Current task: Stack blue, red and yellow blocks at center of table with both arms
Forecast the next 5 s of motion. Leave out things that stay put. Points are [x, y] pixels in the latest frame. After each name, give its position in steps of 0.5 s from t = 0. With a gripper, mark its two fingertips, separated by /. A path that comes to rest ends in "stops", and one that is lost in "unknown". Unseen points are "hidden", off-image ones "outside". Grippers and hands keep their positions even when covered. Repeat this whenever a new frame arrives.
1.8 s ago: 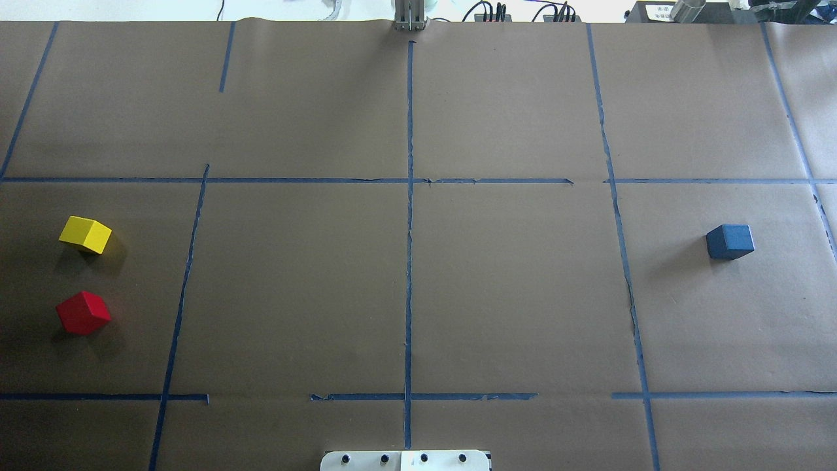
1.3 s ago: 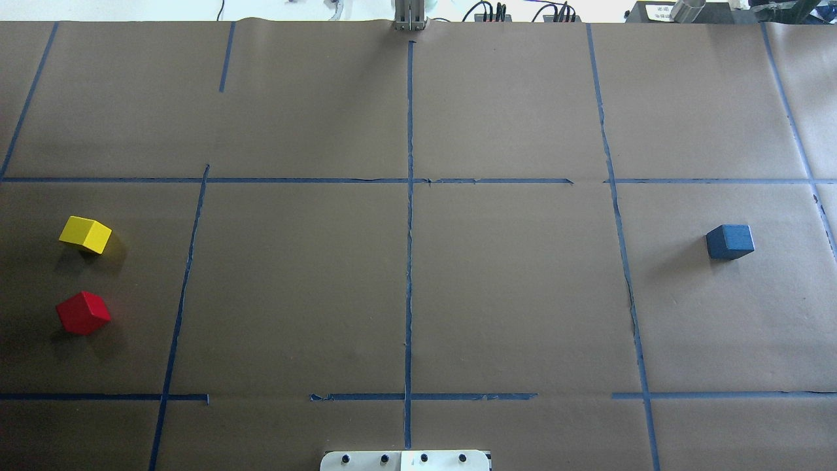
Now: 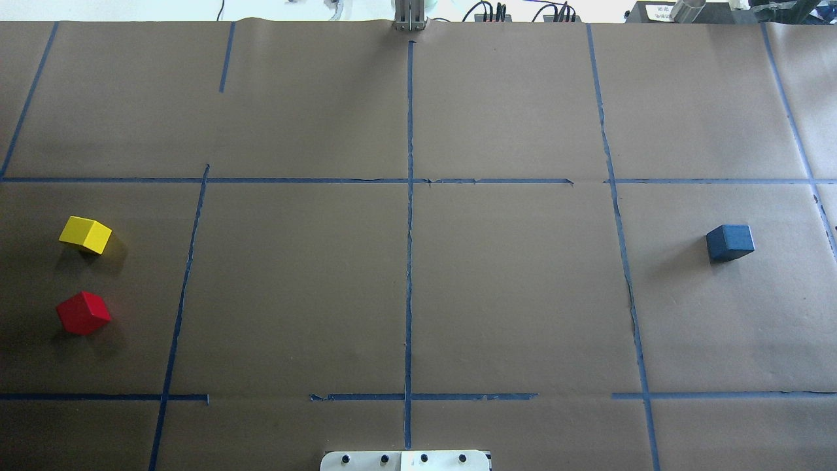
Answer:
blue block: [730, 242] [730, 242] [730, 242] [730, 242] [693, 235] [583, 225] [471, 234] [428, 243] [418, 252] [408, 260] [408, 260]
robot's right gripper: outside [770, 221]/[818, 217] [721, 230]/[767, 232] [712, 243]/[755, 244] [700, 238]/[726, 238] [557, 225]/[584, 229] [418, 235]/[446, 241] [397, 249]/[425, 254] [398, 259]/[425, 263] [388, 255]/[432, 259] [435, 223]/[487, 231]

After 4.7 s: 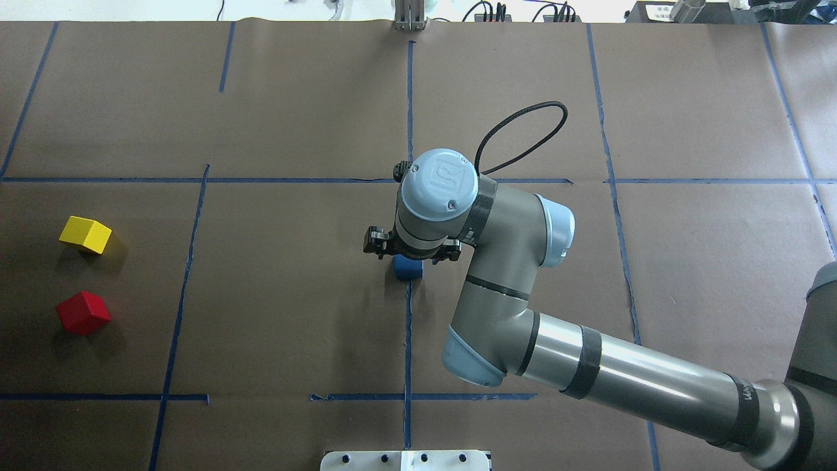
red block: [84, 313] [84, 313] [84, 313] [84, 313] [84, 313] [84, 313] [132, 292] [213, 274] [327, 266] [369, 259] [412, 253]
robot's left gripper: outside outside/[10, 245] [47, 271]/[75, 304] [71, 285]/[91, 325] [75, 291]/[94, 332] [77, 299]/[92, 335] [95, 299]/[106, 322] [202, 262]/[224, 280] [332, 253]/[362, 264] [394, 250]/[425, 253] [401, 254]/[431, 257]
robot's right gripper: [390, 245]/[439, 251] [464, 217]/[517, 225] [496, 216]/[548, 221] [497, 216]/[548, 221] [496, 216]/[548, 221] [497, 216]/[549, 221] [506, 215]/[558, 221] [562, 205]/[614, 214] [596, 199]/[648, 207] [604, 201]/[656, 209] [604, 199]/[656, 207]

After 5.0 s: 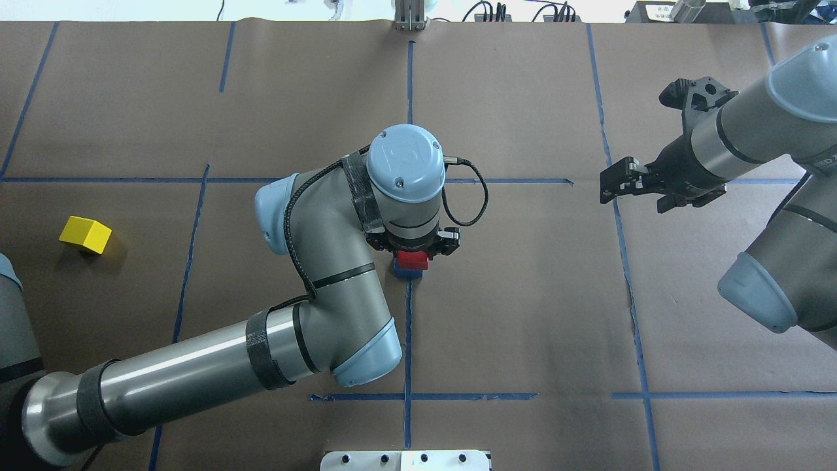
robot's left gripper: [401, 254]/[431, 257] [392, 248]/[422, 250] [392, 247]/[422, 250] [393, 251]/[423, 254] [395, 253]/[425, 255] [395, 253]/[425, 256] [387, 246]/[439, 250] [321, 217]/[376, 224] [156, 197]/[206, 217] [60, 216]/[101, 237] [52, 227]/[94, 244]
robot's right gripper: [604, 199]/[656, 207] [604, 198]/[656, 206] [603, 197]/[655, 206] [603, 197]/[655, 205] [603, 197]/[655, 206] [604, 197]/[656, 206] [604, 197]/[656, 206] [606, 197]/[659, 205] [626, 198]/[679, 208] [643, 202]/[696, 211] [644, 203]/[697, 211]

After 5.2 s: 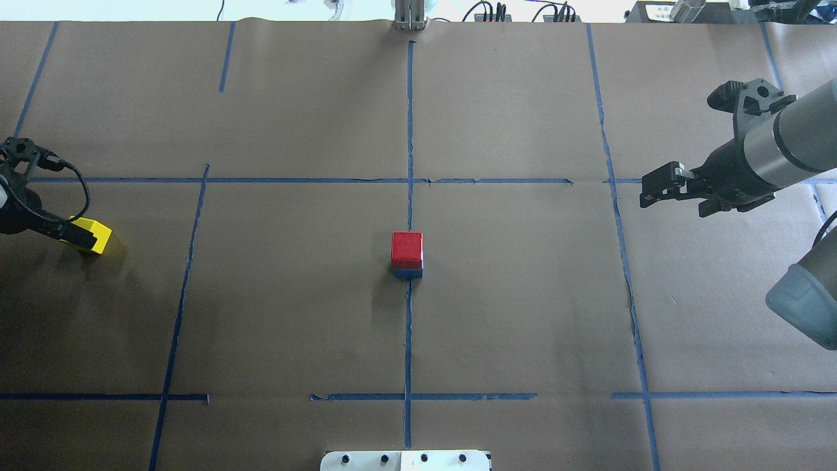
yellow block: [85, 235] [85, 235] [99, 229] [140, 211] [180, 192] [324, 214] [382, 225] [399, 232] [405, 237] stops
robot's left gripper: [54, 228]/[95, 244] [64, 223]/[105, 237] [75, 226]/[102, 236] [120, 202]/[146, 209] [258, 199]/[289, 200] [356, 219]/[389, 216] [385, 219]/[418, 215] [388, 228]/[420, 224] [391, 235]/[423, 232] stops

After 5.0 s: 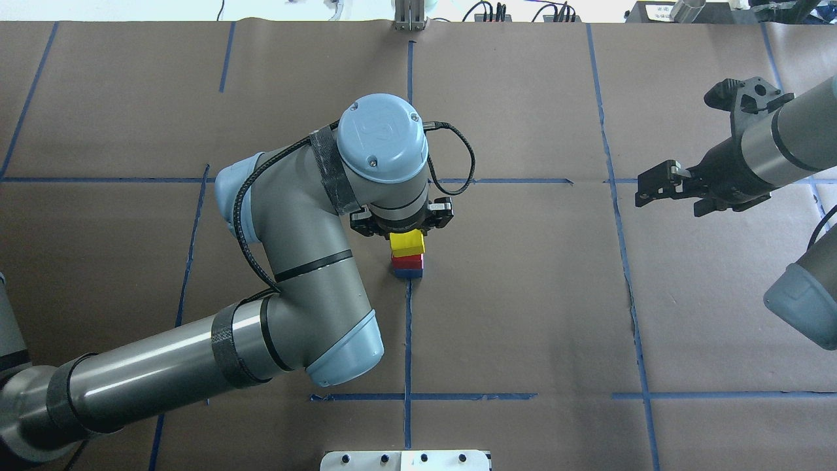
robot's left gripper: [391, 235]/[424, 232] [393, 236]/[425, 233] [390, 237]/[429, 233] [379, 236]/[436, 230] [293, 224]/[355, 221] [75, 175]/[134, 193] outside outside outside outside outside
robot's right gripper: [638, 202]/[692, 211] [638, 202]/[692, 211] [638, 202]/[692, 211] [638, 202]/[692, 211] [664, 183]/[718, 193] [778, 147]/[836, 147] outside outside outside outside outside

